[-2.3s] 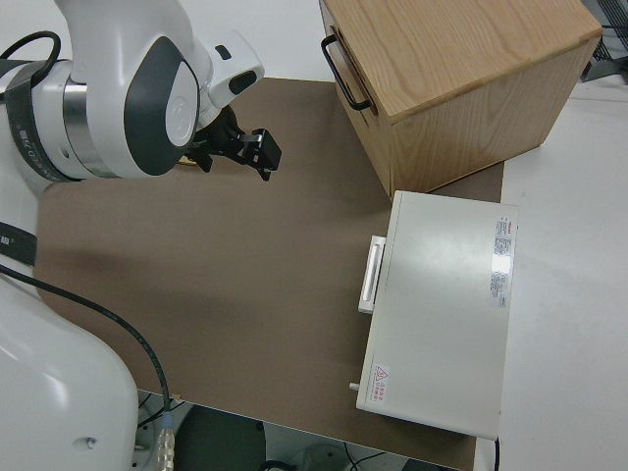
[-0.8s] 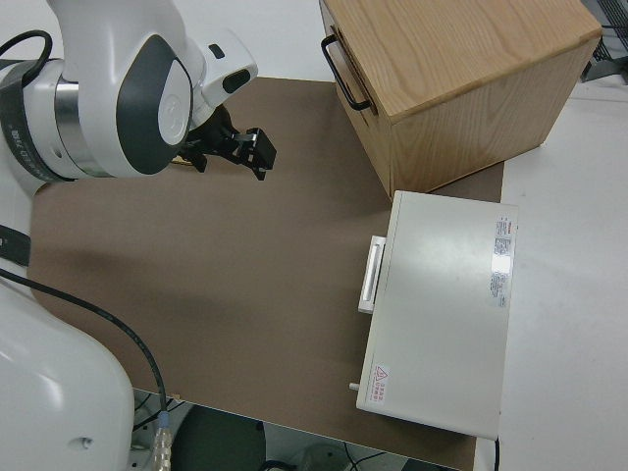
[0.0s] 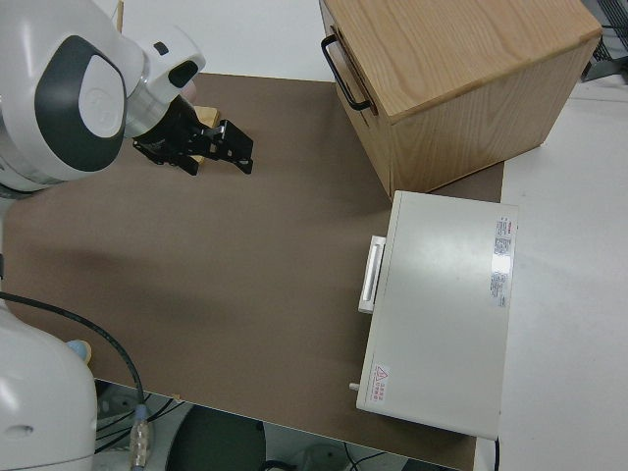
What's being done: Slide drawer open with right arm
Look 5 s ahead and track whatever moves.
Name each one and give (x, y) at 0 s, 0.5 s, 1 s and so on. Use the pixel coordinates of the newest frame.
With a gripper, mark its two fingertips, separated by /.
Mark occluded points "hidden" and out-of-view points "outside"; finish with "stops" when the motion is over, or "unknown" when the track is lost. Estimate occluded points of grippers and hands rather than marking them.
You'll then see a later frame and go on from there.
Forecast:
robot's right gripper: (249, 169)/(199, 171) (224, 154)/(193, 168) (239, 127)/(222, 150) (230, 123)/(227, 149) (235, 106)/(240, 137) (252, 90)/(260, 126) (282, 70)/(289, 109) (314, 50)/(324, 91) (319, 58)/(328, 95) (339, 65)/(345, 97) (344, 64)/(348, 88)

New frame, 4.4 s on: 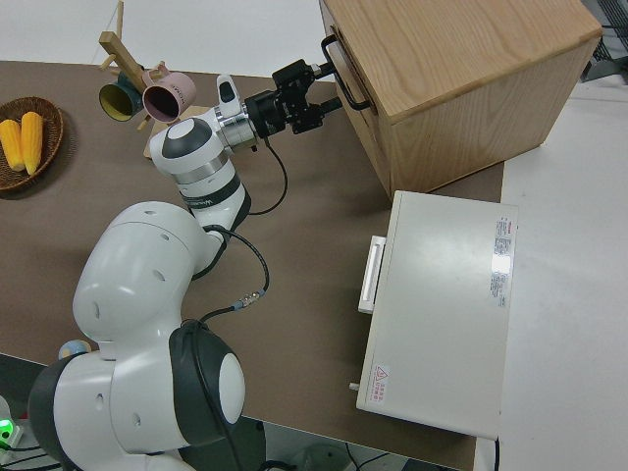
wooden drawer with black handle: (428, 53) (428, 53) (428, 53) (426, 54) (406, 63) (384, 72) (358, 84) (333, 95) (312, 105) (302, 110) (297, 113)
small green carton: hidden hidden hidden hidden hidden (364, 96) (337, 108) (312, 120) (291, 130) (282, 134) (276, 137)
robot's right gripper: (336, 65)/(342, 98) (341, 63)/(346, 91) (348, 69)/(349, 75) (348, 69)/(348, 75) (335, 74)/(337, 80) (299, 90)/(301, 95) (274, 102)/(276, 108) (243, 118)/(245, 124) (224, 129)/(226, 135) (209, 137)/(212, 143) (207, 140)/(209, 146)

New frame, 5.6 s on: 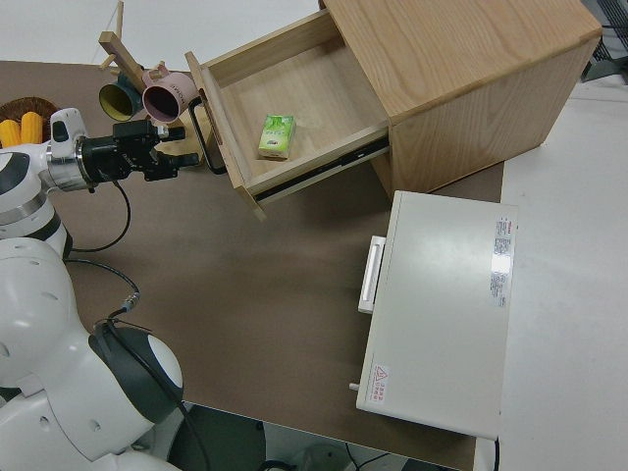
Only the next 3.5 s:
robot's right gripper: (184, 133)/(197, 157) (182, 130)/(198, 159) (182, 141)/(186, 169) (179, 159)/(163, 181) (179, 159)/(147, 174) (200, 160)/(154, 172) (226, 172)/(174, 175) (254, 177)/(200, 173)

